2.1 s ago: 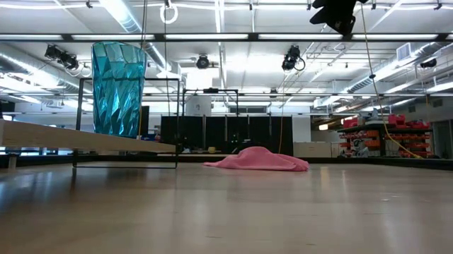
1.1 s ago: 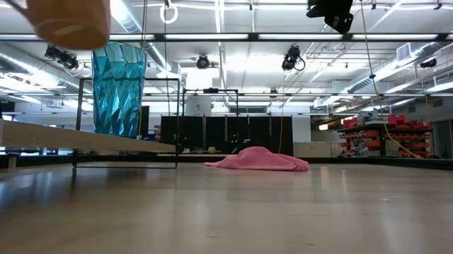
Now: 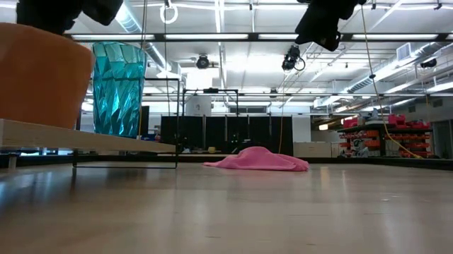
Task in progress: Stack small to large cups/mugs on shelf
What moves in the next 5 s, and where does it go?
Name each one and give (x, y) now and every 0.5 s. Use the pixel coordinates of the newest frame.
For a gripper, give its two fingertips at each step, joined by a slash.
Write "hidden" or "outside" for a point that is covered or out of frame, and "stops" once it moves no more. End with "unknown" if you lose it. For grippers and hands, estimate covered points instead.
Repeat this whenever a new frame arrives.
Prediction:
orange faceted mug: (37, 76) (46, 77) (46, 78) (41, 79) (37, 80) (37, 80) (37, 80) (40, 80) (43, 79) stops
robot's left gripper: (52, 62)/(52, 62) (61, 64)/(62, 64) (59, 73)/(59, 72) (48, 76)/(48, 74) (54, 69)/(55, 63) (45, 45)/(51, 37) (24, 56)/(27, 54) (34, 65)/(37, 63) (39, 57)/(42, 55) outside outside
robot's right gripper: (297, 33)/(297, 43) (297, 33)/(297, 43) (299, 31)/(299, 41) (299, 31)/(299, 41) (299, 31)/(299, 41) (301, 28)/(300, 39) (302, 29)/(301, 39) (303, 29)/(302, 40) (303, 29)/(302, 40) (313, 19)/(314, 33) outside/(381, 2)

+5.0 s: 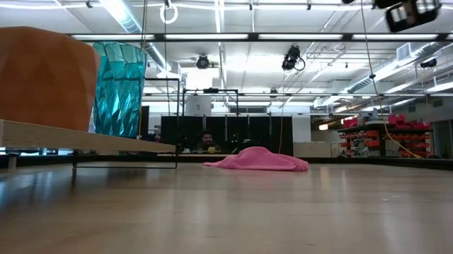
pink mug: hidden hidden hidden hidden hidden (352, 134) (322, 136) (299, 137) (299, 137) (299, 137) (288, 136)
robot's left gripper: outside outside outside outside outside outside outside outside (263, 32)/(265, 29) (263, 61)/(265, 58) (252, 70)/(254, 67)
robot's right gripper: outside/(381, 2) outside outside outside outside (452, 146)/outside (332, 107)/(342, 120) (360, 54)/(367, 64) (353, 76)/(359, 83) (348, 103)/(354, 106) (318, 121)/(325, 127)

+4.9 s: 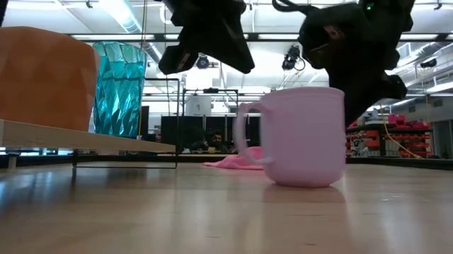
pink mug: (298, 137) (249, 134) (216, 131) (197, 129) (197, 129) (197, 129) (197, 129) (194, 129) (190, 130) (190, 131) (190, 135)
robot's left gripper: (253, 69)/(256, 66) (233, 78)/(235, 76) (210, 83)/(211, 82) (193, 91)/(195, 88) (188, 88)/(193, 80) (192, 92)/(199, 82) (204, 74)/(211, 61) (198, 39)/(204, 21) (173, 16)/outside (172, 80)/(178, 73) (174, 83)/(181, 74)
robot's right gripper: (332, 127)/(339, 131) (297, 117)/(305, 126) (283, 121)/(291, 134) (264, 116)/(272, 129) (316, 97)/(322, 114) (304, 90)/(312, 108) (284, 33)/(288, 58) (259, 94)/(260, 103) (249, 86)/(250, 94) (247, 87)/(248, 98) (227, 95)/(231, 105)

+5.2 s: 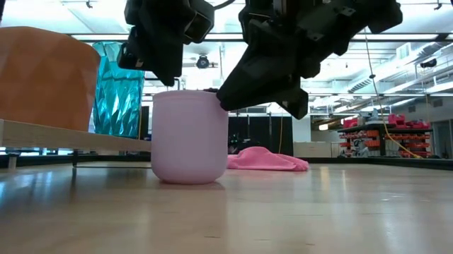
pink mug: (190, 137) (190, 138) (190, 138) (190, 139) (190, 139) (190, 139) (190, 139) (190, 139) (190, 139) (193, 139) (219, 119)
robot's left gripper: (177, 85)/(183, 76) (178, 87)/(184, 81) (171, 94)/(178, 89) (163, 100)/(172, 97) (176, 92)/(184, 88) (204, 80)/(210, 76) (223, 98)/(229, 94) (221, 100)/(229, 95) (220, 103)/(232, 95) (219, 121)/(230, 113) (251, 95)/(252, 94)
robot's right gripper: (221, 100)/(225, 108) (225, 117)/(228, 123) (223, 120)/(227, 126) (240, 113)/(242, 121) (263, 113)/(263, 123) (285, 105)/(283, 115) (286, 64)/(285, 73) (284, 45)/(284, 54) stops

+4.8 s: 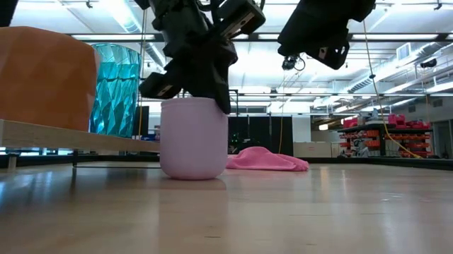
orange faceted mug: (43, 79) (43, 79) (43, 79) (43, 79) (43, 79) (43, 79) (45, 80) (46, 80) (54, 83) (67, 87) (68, 87)
pink mug: (194, 138) (257, 90) (223, 6) (151, 4) (78, 2) (6, 0) (2, 7) (2, 17) (10, 30) (16, 41) (0, 48)
robot's left gripper: (226, 116)/(232, 112) (272, 51)/(273, 50) outside outside outside outside outside outside outside outside outside
robot's right gripper: (282, 45)/(283, 55) (295, 43)/(294, 53) outside outside outside outside outside outside outside outside outside

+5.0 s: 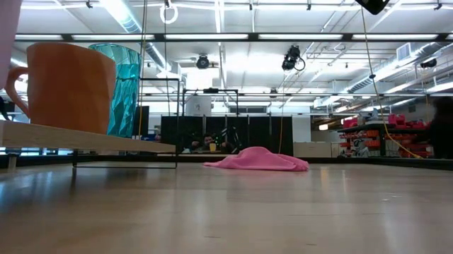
pink mug: (0, 48) (6, 55) stops
robot's left gripper: outside (30, 17)/(32, 17) (22, 16)/(23, 16) (23, 24)/(28, 24) (21, 23)/(35, 24) outside outside outside outside outside outside
robot's right gripper: outside outside outside outside outside outside outside outside (174, 41)/(174, 42) (110, 42)/(110, 42) (96, 5)/(98, 10)

